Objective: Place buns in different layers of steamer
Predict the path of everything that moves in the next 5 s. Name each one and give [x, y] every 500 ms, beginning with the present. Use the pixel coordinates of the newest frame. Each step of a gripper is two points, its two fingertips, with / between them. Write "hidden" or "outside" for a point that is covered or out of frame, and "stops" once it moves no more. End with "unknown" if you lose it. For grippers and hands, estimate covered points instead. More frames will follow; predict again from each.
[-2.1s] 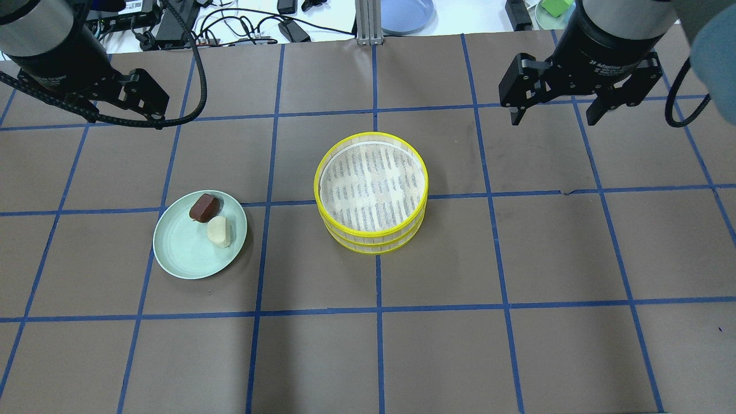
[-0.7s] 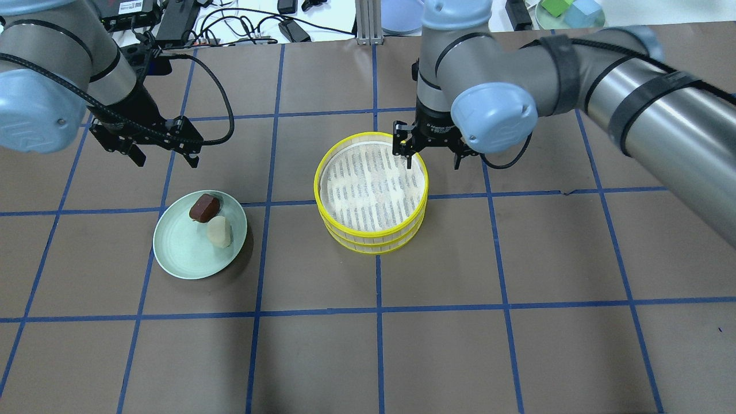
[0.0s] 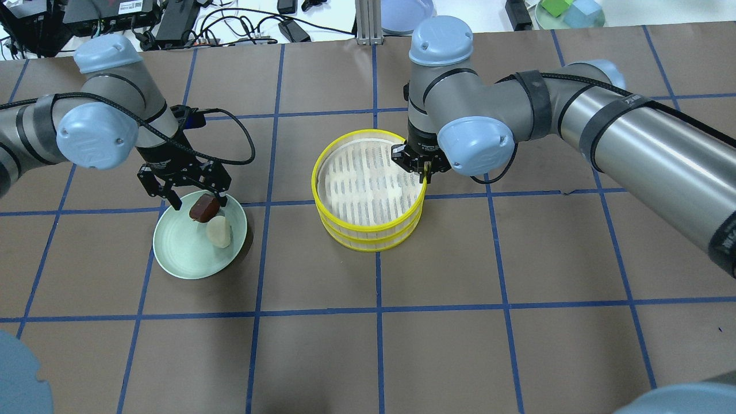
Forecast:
yellow-rimmed steamer layer: [369, 185] [397, 157] [460, 143] [499, 145] [504, 149] [508, 153] [509, 154] [509, 155] [490, 159] [413, 159] [369, 173]
white bun: [219, 231] [219, 231] [221, 232] [230, 218] [245, 188] [260, 157] [307, 162] [355, 168] [375, 156] hidden hidden
robot's left gripper: [182, 208]/[223, 204] [195, 224]/[234, 218] [205, 232]/[235, 227] [215, 227]/[221, 226] [199, 191]/[202, 191] [253, 158]/[255, 156] [337, 151]/[339, 150] [352, 159]/[367, 148] [314, 154]/[350, 132] [212, 143]/[253, 135] [176, 170]/[212, 176]
robot's right gripper: [423, 179]/[428, 179] [446, 155]/[450, 155] [538, 134]/[544, 134] [584, 144]/[590, 144] [586, 144]/[592, 144] [586, 145]/[593, 145] [586, 145]/[593, 145] [587, 147]/[593, 147] [571, 149]/[577, 149] [472, 152]/[476, 152] [422, 170]/[426, 170]

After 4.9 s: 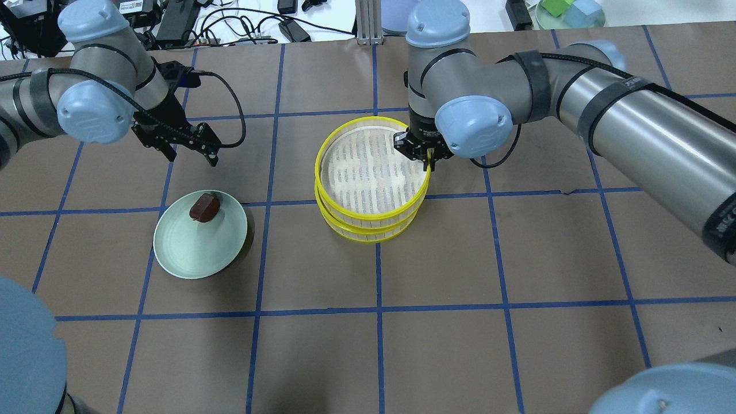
brown bun: [205, 208] [205, 208] [205, 208] [204, 200] [194, 175] [200, 154] [251, 137] [302, 141] [328, 153] [347, 152] [381, 192]
robot's left gripper: [176, 160]/[215, 164] [185, 195]/[217, 205] [195, 208]/[219, 216] [202, 205]/[207, 207] [187, 178]/[192, 179] [188, 158]/[191, 158] [244, 139]/[248, 138] [303, 140]/[307, 138] [329, 160]/[332, 158] [334, 168]/[352, 156] [321, 166]/[360, 140]
robot's right gripper: [427, 168]/[431, 168] [414, 173]/[418, 173] [414, 171]/[417, 171] [415, 163]/[419, 163] [424, 164]/[428, 164] [423, 169]/[427, 168] [419, 165]/[423, 165] [422, 167]/[426, 167] [425, 172]/[430, 172] [415, 151]/[453, 147] [450, 110]/[510, 112]

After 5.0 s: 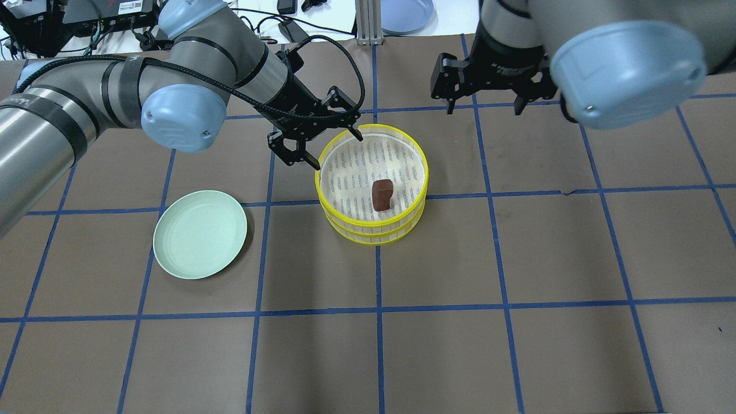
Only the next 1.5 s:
brown bun: [383, 194] [403, 191] stops
robot's left gripper: [321, 166]/[360, 139] [282, 150]/[324, 129] [167, 127]/[217, 119] [103, 129]/[160, 130]
robot's right gripper: [452, 109]/[514, 111] [492, 95]/[558, 102] [510, 91]/[577, 100] [510, 99]/[578, 107]

